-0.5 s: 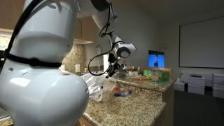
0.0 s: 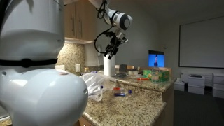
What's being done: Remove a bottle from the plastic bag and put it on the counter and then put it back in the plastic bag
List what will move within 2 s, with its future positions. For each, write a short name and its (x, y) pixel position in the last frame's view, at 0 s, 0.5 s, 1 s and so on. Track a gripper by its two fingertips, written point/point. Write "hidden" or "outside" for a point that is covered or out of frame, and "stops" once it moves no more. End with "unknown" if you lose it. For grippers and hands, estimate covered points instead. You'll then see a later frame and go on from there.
gripper: (109, 59)/(105, 57) (113, 55)/(106, 56) (121, 61)/(114, 62) (118, 74)/(112, 71) (117, 75)/(112, 72)

